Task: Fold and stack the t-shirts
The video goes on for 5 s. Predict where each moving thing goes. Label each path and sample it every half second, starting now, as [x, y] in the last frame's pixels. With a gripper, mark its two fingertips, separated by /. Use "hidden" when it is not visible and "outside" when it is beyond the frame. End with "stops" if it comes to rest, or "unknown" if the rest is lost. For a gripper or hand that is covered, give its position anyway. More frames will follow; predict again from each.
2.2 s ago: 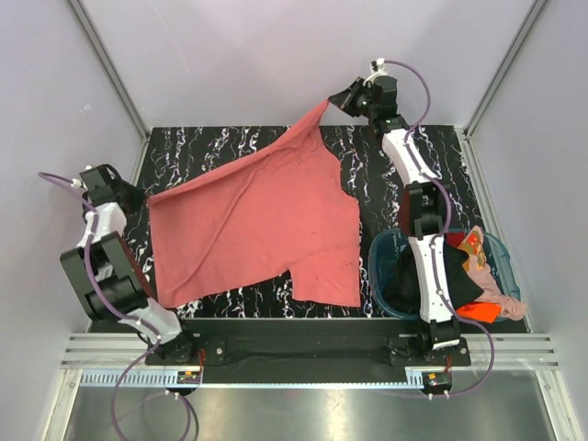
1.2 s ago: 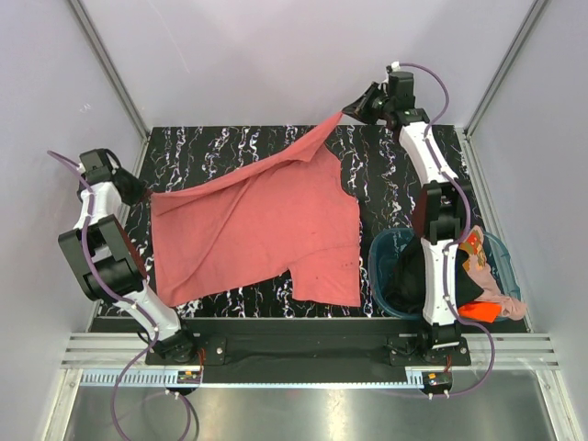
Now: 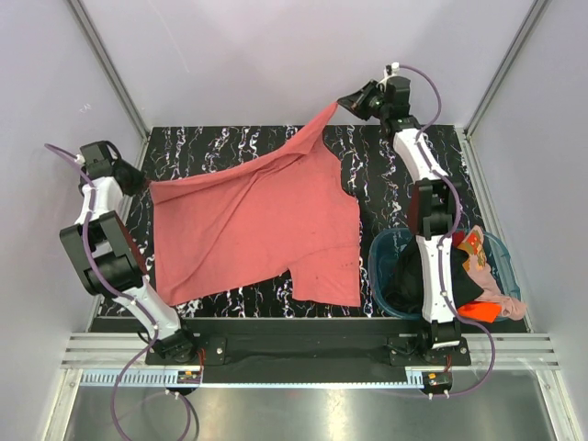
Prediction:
coral red t-shirt: [264, 221] [272, 209] [277, 200] [277, 203] stops
robot's left gripper: [149, 181]/[149, 181] [170, 146]/[170, 146] [158, 149]/[172, 132] [156, 238]/[165, 227] [169, 270]/[176, 261] [166, 267]/[171, 261] [167, 275]/[172, 269] [168, 278]/[175, 268] [167, 264]/[167, 264] [161, 258]/[161, 258] [164, 259]/[164, 259]
robot's right gripper: [339, 102]/[339, 102] [350, 75]/[350, 75] [360, 87]/[369, 96] [325, 148]/[337, 154] [308, 216]/[318, 218] [316, 232]/[327, 233] [315, 234]/[326, 235] [318, 240]/[327, 241] [327, 259]/[338, 259] [333, 297]/[346, 297] [334, 307]/[348, 308]

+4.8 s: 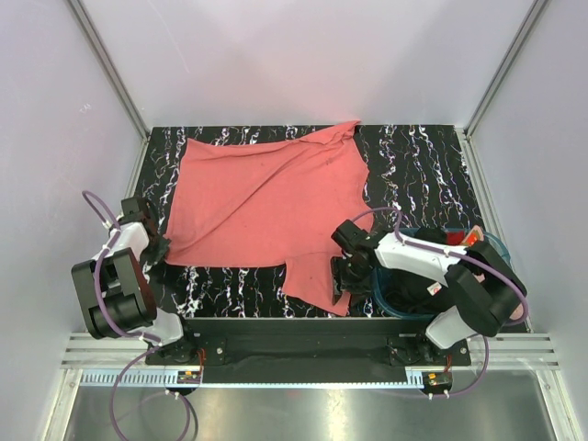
coral red t-shirt: [275, 206] [275, 206] [274, 202] [274, 174] [278, 124] [263, 132] [255, 120] [256, 80] [254, 74] [257, 123] [236, 96]
robot's left gripper: [163, 259]/[163, 259] [164, 259]/[164, 259] [164, 259]/[164, 259] [149, 199]/[149, 199] [114, 109]/[114, 109] [56, 52]/[56, 52] [88, 41]/[88, 41] [85, 22]/[85, 22] [46, 12]/[46, 12] [17, 13]/[17, 13] [46, 0]/[46, 0]
robot's right gripper: [335, 303]/[351, 303] [335, 307]/[348, 309] [344, 307]/[344, 307] [358, 161]/[358, 161] [413, 53]/[413, 53] [471, 2]/[471, 2] outside outside outside outside outside

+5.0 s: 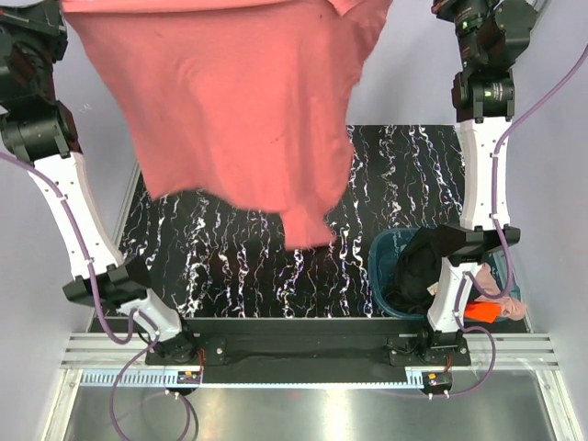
coral red t-shirt: [234, 94] [251, 88] [271, 170] [263, 209] [260, 213] [260, 209] [268, 173] [252, 98] [241, 68] [240, 87] [238, 80]
robot's left gripper: outside [76, 51]/[76, 51] [138, 193]/[138, 193] [121, 261]/[121, 261] [127, 242]/[127, 242] [136, 257]/[136, 257] [139, 169]/[139, 169] [104, 27]/[104, 27] outside outside outside
robot's right gripper: outside outside [380, 175]/[380, 175] [366, 268]/[366, 268] [359, 260]/[359, 260] [363, 257]/[363, 257] [378, 115]/[378, 115] [408, 15]/[408, 15] outside outside outside

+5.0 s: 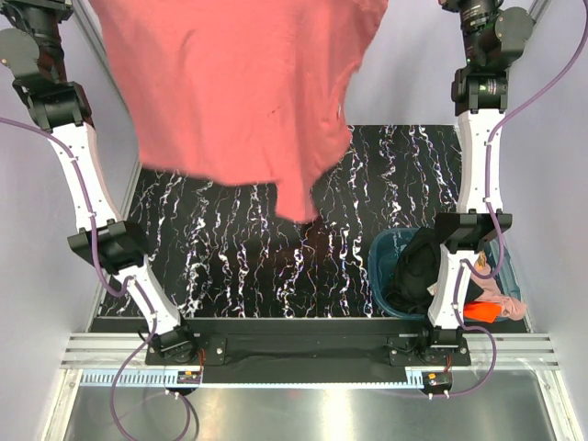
coral red t-shirt: [237, 81] [257, 68] [256, 157] [255, 221] [254, 222] [254, 215] [256, 210] [256, 207] [257, 189] [261, 132] [262, 119]
robot's left gripper: outside [81, 33]/[81, 33] [128, 206]/[128, 206] [127, 275]/[127, 275] [131, 277]/[131, 277] [141, 248]/[141, 248] [141, 246]/[141, 246] [145, 236]/[145, 236] [137, 210]/[137, 210] [108, 101]/[108, 101] [82, 28]/[82, 28]
robot's right gripper: outside outside [355, 188]/[355, 188] [359, 299]/[359, 299] [343, 270]/[343, 270] [344, 232]/[344, 232] [349, 219]/[349, 219] [351, 208]/[351, 208] [355, 195]/[355, 195] [406, 49]/[406, 49] outside

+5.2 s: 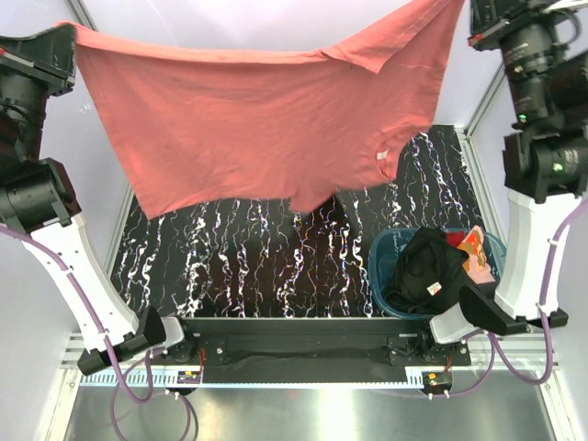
coral red t-shirt: [262, 118] [280, 138] [249, 127] [229, 66] [241, 64] [261, 126] [245, 114] [230, 71] [255, 122] [278, 209] [273, 228]
robot's left gripper: [64, 22]/[64, 22] outside outside outside outside outside outside outside [122, 137]/[122, 137] [147, 255]/[147, 255] [142, 277]/[142, 277]
robot's right gripper: outside outside outside outside outside outside outside outside [401, 105]/[401, 105] [370, 276]/[370, 276] [364, 300]/[364, 300]

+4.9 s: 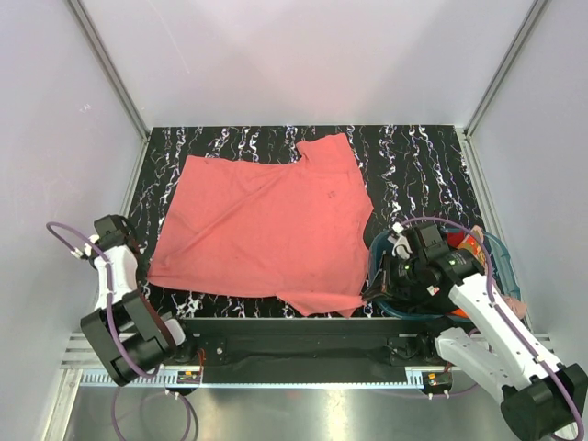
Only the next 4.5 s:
coral red t-shirt: [273, 228] [273, 227] [273, 212] [275, 208] [276, 208] [275, 207] [275, 207] [275, 207] [261, 214] [250, 220]
robot's left gripper: [142, 277]/[142, 277] [149, 257]/[149, 257] [149, 225]/[149, 225] [162, 218]/[162, 218] [166, 213]/[166, 213] [162, 216]/[170, 209] [144, 227]/[164, 207] [177, 231]/[185, 221] [154, 246]/[164, 228] [143, 251]/[157, 229]
robot's right gripper: [364, 298]/[364, 298] [356, 275]/[356, 275] [351, 219]/[351, 219] [355, 204]/[355, 204] [356, 200]/[356, 200] [356, 191]/[357, 191] [352, 189]/[366, 197] [323, 233]/[337, 235] [302, 248]/[318, 247] [309, 255]/[326, 252]

